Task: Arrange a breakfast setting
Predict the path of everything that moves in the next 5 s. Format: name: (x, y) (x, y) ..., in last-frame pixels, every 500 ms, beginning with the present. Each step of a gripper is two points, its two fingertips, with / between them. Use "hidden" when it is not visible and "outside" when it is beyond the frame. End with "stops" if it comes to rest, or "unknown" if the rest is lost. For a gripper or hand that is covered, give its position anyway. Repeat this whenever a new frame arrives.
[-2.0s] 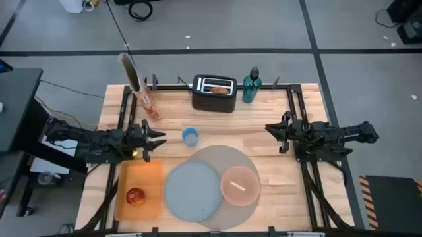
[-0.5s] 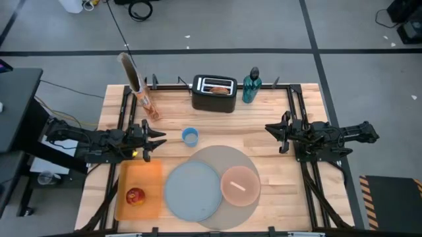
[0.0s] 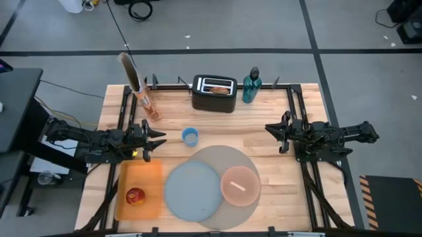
robot's left gripper: (166, 134)/(166, 140) (166, 134)/(166, 140) (164, 128)/(164, 133) (160, 121)/(159, 123) (155, 113)/(155, 113) (152, 110)/(153, 111) (149, 108)/(147, 108) (148, 102)/(149, 103) (147, 99)/(151, 101) (153, 116)/(157, 117) (148, 118)/(155, 119)
robot's right gripper: (265, 127)/(265, 125) (265, 127)/(265, 125) (265, 127)/(265, 125) (265, 127)/(265, 125) (265, 127)/(265, 125) (265, 127)/(265, 125) (280, 101)/(280, 100) (283, 85)/(284, 85) (251, 73)/(252, 73) (237, 77)/(238, 77) (233, 85)/(233, 84)

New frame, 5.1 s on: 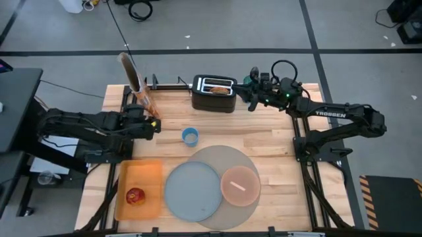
robot's left gripper: (147, 116)/(156, 117) (143, 119)/(156, 120) (145, 122)/(155, 123) (142, 114)/(153, 114) (145, 109)/(158, 109) (138, 104)/(151, 102) (137, 109)/(149, 107) (134, 105)/(146, 102) (135, 105)/(145, 103) (142, 106)/(144, 106) (144, 104)/(144, 104)
robot's right gripper: (232, 85)/(232, 84) (232, 80)/(233, 78) (234, 76)/(235, 74) (235, 75)/(236, 73) (235, 75)/(236, 73) (235, 75)/(236, 73) (235, 75)/(236, 73) (235, 75)/(236, 73) (234, 78)/(235, 76) stops

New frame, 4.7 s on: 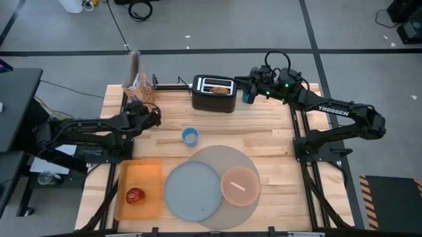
orange Cheerios cereal box: (139, 84) (144, 78) (146, 64) (151, 57) (171, 79) (192, 101) (195, 112) (194, 120) (190, 147) (193, 156) (198, 163)
robot's left gripper: (145, 107)/(145, 107) (146, 100)/(146, 100) (148, 91)/(148, 92) (157, 89)/(157, 89) (179, 102)/(179, 102) (180, 116)/(180, 116) (175, 121)/(175, 121) (172, 125)/(172, 125) (165, 151)/(164, 151) (173, 156)/(173, 156) (180, 161)/(180, 161)
robot's right gripper: (233, 79)/(235, 78) (234, 79)/(235, 77) (236, 80)/(237, 78) (240, 79)/(241, 78) (242, 95)/(242, 93) (250, 111)/(251, 109) (254, 109)/(256, 108) (252, 107)/(254, 107) (255, 120)/(257, 119) (259, 128)/(260, 126) (259, 139)/(259, 137)

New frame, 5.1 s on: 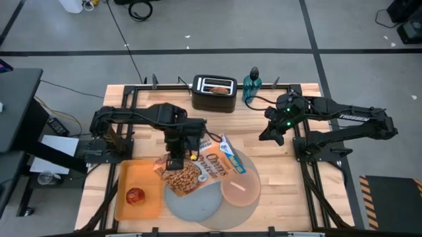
orange Cheerios cereal box: (199, 165) (200, 161) (201, 157) (205, 154) (209, 151) (215, 150) (220, 150) stops
robot's left gripper: (179, 165)/(179, 165) (179, 164)/(179, 164) (181, 158)/(181, 158) (185, 154)/(185, 154) (193, 153)/(193, 154) (194, 148)/(194, 156) (197, 138)/(198, 151) (183, 134)/(185, 144) (184, 144)/(184, 155) (179, 146)/(180, 162) (185, 147)/(185, 164)
robot's right gripper: (259, 140)/(259, 139) (246, 142)/(245, 139) (236, 142)/(235, 134) (228, 146)/(227, 139) (228, 143)/(228, 143) (231, 144)/(231, 144) (234, 143)/(234, 143) stops

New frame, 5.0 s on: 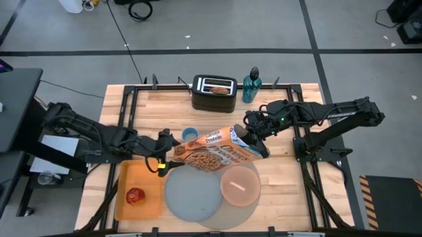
orange Cheerios cereal box: (219, 149) (220, 151) (221, 152) (213, 156) (205, 159) (205, 171) (210, 171) stops
robot's left gripper: (185, 147)/(185, 164) (192, 149)/(192, 164) (192, 156)/(191, 166) (183, 154)/(182, 163) (175, 152)/(173, 161) (179, 158)/(177, 167) (182, 157)/(182, 166) (187, 157)/(186, 167) stops
robot's right gripper: (234, 142)/(234, 142) (234, 142)/(234, 142) (234, 144)/(234, 143) (238, 150)/(236, 145) (254, 151)/(252, 144) (266, 149)/(265, 142) (267, 147)/(266, 141) (267, 147)/(266, 141) stops

